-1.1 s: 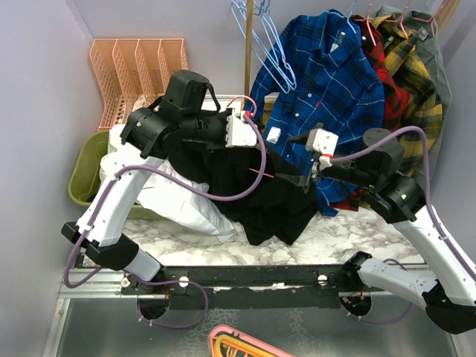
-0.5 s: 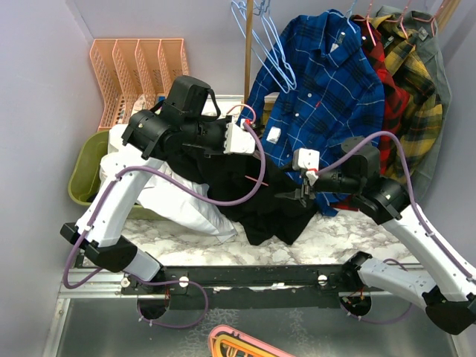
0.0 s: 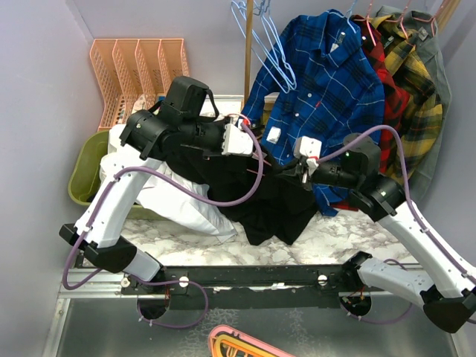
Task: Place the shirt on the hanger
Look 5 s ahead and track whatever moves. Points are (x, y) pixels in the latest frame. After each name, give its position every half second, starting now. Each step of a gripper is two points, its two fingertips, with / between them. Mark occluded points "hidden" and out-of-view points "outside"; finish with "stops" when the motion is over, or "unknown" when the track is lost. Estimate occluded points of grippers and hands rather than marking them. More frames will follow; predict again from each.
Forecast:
black shirt: (249, 188) (248, 187) (249, 189) (252, 189) (256, 184) (265, 172) (279, 153) (281, 158) (284, 164) (288, 161) (287, 153)
pink wire hanger: (238, 152) (239, 152) (243, 155) (256, 159) (278, 154) (296, 126) (313, 79) (314, 88) (316, 94) (321, 82) (321, 67)
robot's left gripper: (243, 147)/(242, 149) (241, 146)/(241, 148) (245, 149)/(244, 150) (235, 145)/(235, 152) (236, 120)/(241, 155) (202, 100)/(220, 126) (178, 110)/(199, 131) (179, 112)/(198, 133) (179, 115)/(199, 136) (179, 117)/(197, 138) (177, 118)/(196, 139)
robot's right gripper: (273, 173)/(273, 171) (261, 172)/(262, 168) (258, 166)/(259, 165) (280, 183)/(281, 181) (293, 176)/(295, 176) (317, 138)/(318, 138) (327, 85)/(329, 85) (324, 102)/(326, 102) (321, 137)/(323, 136) (334, 93)/(335, 93) (330, 80)/(332, 80)

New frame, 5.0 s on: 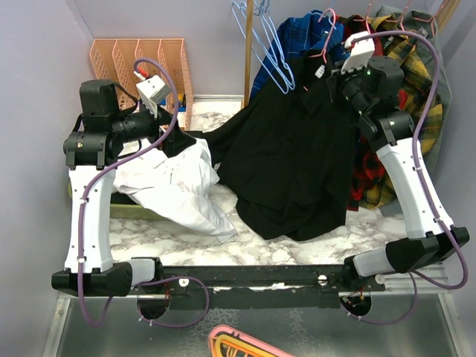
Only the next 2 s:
black shirt: (287, 152) (286, 139) (282, 123) (280, 125) (278, 125)
pink wire hanger: (321, 65) (309, 49) (306, 23) (305, 34) (305, 36)
blue plaid shirt: (312, 107) (318, 108) (327, 110) stops
robot's right gripper: (330, 79)/(332, 78) (320, 60)/(322, 59) (314, 29)/(316, 29) (308, 49)/(315, 48) unknown

